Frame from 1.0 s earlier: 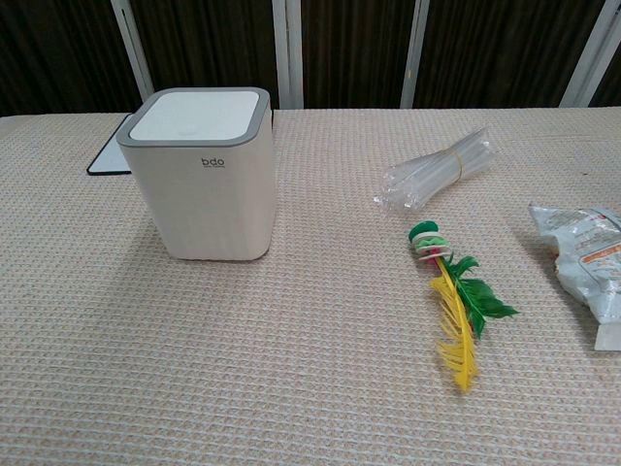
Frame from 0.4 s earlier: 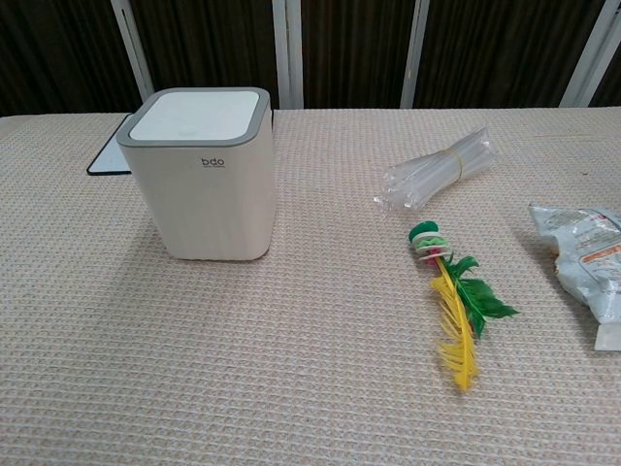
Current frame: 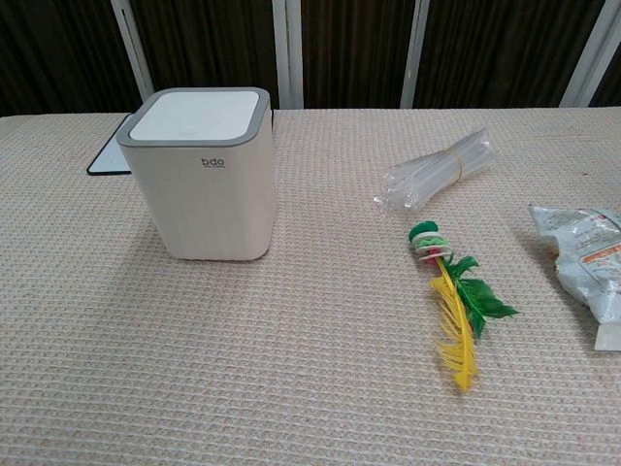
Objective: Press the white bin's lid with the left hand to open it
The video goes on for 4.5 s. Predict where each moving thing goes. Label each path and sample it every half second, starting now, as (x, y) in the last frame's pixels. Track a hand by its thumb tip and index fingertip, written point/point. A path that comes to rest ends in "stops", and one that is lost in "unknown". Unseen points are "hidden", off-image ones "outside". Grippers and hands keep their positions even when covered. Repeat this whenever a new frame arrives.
white bin lid: (195, 116) (195, 116) (195, 116) (195, 116) (195, 116) (197, 107) (202, 68) stops
left hand: outside outside (40, 82)/(107, 49) (100, 115)/(163, 88) (139, 152)/(194, 127) (126, 145)/(179, 111) (73, 86)/(126, 19) outside outside outside

